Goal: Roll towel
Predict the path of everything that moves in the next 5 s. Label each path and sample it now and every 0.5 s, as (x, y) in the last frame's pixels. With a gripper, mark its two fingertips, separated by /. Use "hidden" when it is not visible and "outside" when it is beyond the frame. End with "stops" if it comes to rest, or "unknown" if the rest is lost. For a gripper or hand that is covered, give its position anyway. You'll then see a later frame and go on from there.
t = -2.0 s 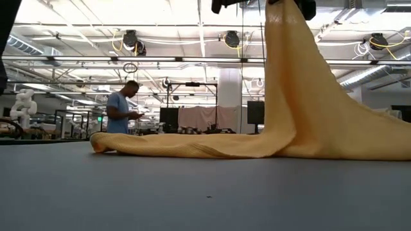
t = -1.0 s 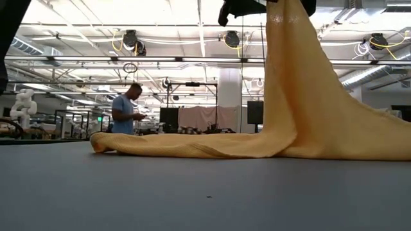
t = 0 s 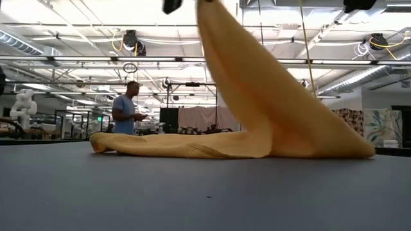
yellow towel: (249, 108) (243, 107) (236, 107) (235, 107) (234, 102) (229, 80) (231, 66) (223, 64) (228, 72) (217, 72) (210, 61)
robot's left gripper: (207, 1)/(208, 1) (190, 1)/(190, 0) outside outside outside outside outside outside outside outside outside
robot's right gripper: outside/(347, 14) (316, 62)/(318, 75) (306, 126)/(318, 134) (316, 148)/(324, 154) (327, 127)/(327, 127) (296, 3)/(296, 4) outside outside outside outside outside

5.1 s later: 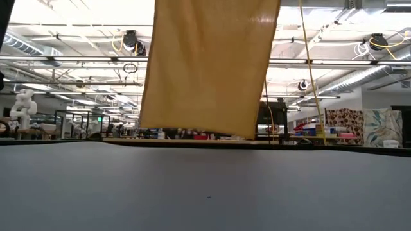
yellow towel: (208, 59) (229, 66) (250, 73) (268, 79) (270, 81) (262, 87) (255, 98) (248, 109) (241, 121) (246, 113) (252, 109)
robot's left gripper: outside outside outside outside outside outside outside outside (160, 61)/(161, 61) (158, 29)/(159, 29) (157, 39)/(157, 39)
robot's right gripper: outside outside outside outside outside outside outside (380, 15)/(380, 15) (354, 74)/(354, 74) (349, 35)/(349, 35) (349, 48)/(349, 48)

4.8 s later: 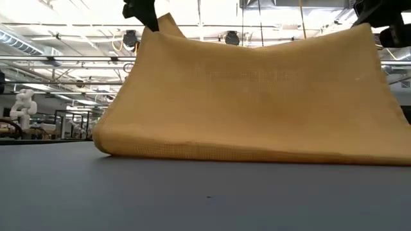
yellow towel: (252, 105) (252, 114) (247, 126) (246, 127) (244, 133) (243, 139) (243, 142) (240, 145) stops
robot's left gripper: (157, 33)/(157, 33) (157, 58)/(157, 58) (157, 73)/(157, 73) (159, 74)/(159, 74) (162, 91)/(162, 91) (164, 103)/(164, 103) (165, 103)/(165, 104) (172, 102)/(173, 102) (170, 107)/(171, 107) (169, 107)/(170, 107) (165, 107)/(168, 108)
robot's right gripper: (352, 31)/(352, 31) (346, 73)/(346, 73) (337, 100)/(337, 100) (334, 96)/(334, 96) (328, 112)/(328, 112) (326, 127)/(326, 127) (324, 131)/(324, 131) (325, 131)/(336, 130) (307, 71)/(320, 74) (299, 57)/(310, 61) (294, 57)/(305, 62)

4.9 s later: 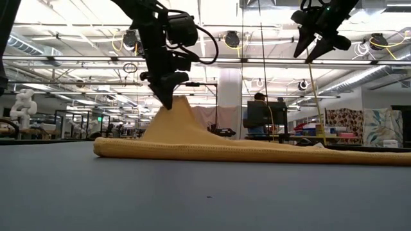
yellow towel: (240, 147) (246, 149) (252, 152) (253, 152) (253, 153) (231, 155) (223, 155) stops
robot's left gripper: (168, 107)/(169, 108) (141, 89)/(146, 92) (175, 75)/(178, 72) (156, 117)/(156, 117) (127, 144)/(127, 144) (51, 164)/(51, 164) (131, 95)/(131, 95) (170, 129)/(170, 129) (163, 129)/(163, 129) (177, 135)/(177, 135) (161, 127)/(161, 127)
robot's right gripper: (295, 57)/(305, 62) (295, 57)/(304, 63) (292, 55)/(299, 64) (317, 100)/(321, 105) (337, 132)/(337, 132) (325, 120)/(325, 120) (267, 86)/(267, 86) (235, 121)/(235, 121) (232, 127)/(232, 128) (240, 149)/(240, 150) (239, 131)/(239, 131)

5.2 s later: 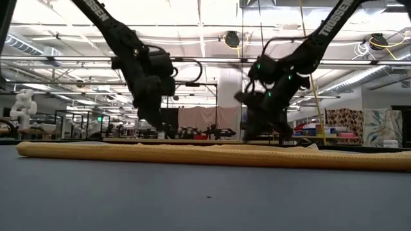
robot's left gripper: (160, 131)/(160, 131) (146, 131)/(146, 131) (182, 114)/(182, 114) (180, 140)/(180, 140) (173, 134)/(173, 134) (186, 122)/(186, 122) (170, 137)/(170, 137) (157, 138)/(157, 138) (147, 141)/(147, 141) (169, 108)/(169, 107) (162, 106)/(165, 104)
robot's right gripper: (243, 141)/(244, 141) (247, 128)/(247, 128) (248, 148)/(248, 149) (235, 127)/(236, 127) (236, 147)/(236, 147) (234, 146)/(235, 146) (228, 119)/(228, 119) (229, 141)/(229, 141) (251, 113)/(251, 113) (281, 110)/(281, 110) (284, 110)/(284, 110)

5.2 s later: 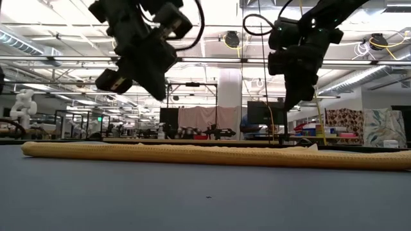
robot's left gripper: (161, 100)/(163, 98) (152, 116)/(153, 116) (113, 164)/(113, 164) (109, 151)/(109, 151) (52, 111)/(53, 111) (38, 114)/(48, 111) (34, 141)/(47, 137) (48, 150)/(54, 148) (54, 146)/(54, 146) (31, 147)/(43, 144) (35, 158)/(51, 154)
robot's right gripper: (285, 110)/(285, 110) (296, 112)/(296, 113) (289, 115)/(289, 115) (273, 99)/(273, 100) (267, 81)/(267, 82) (268, 79)/(268, 79) (274, 73)/(274, 73) (272, 74)/(272, 74) (260, 71)/(261, 71) (257, 73)/(257, 74) (256, 76)/(256, 76)

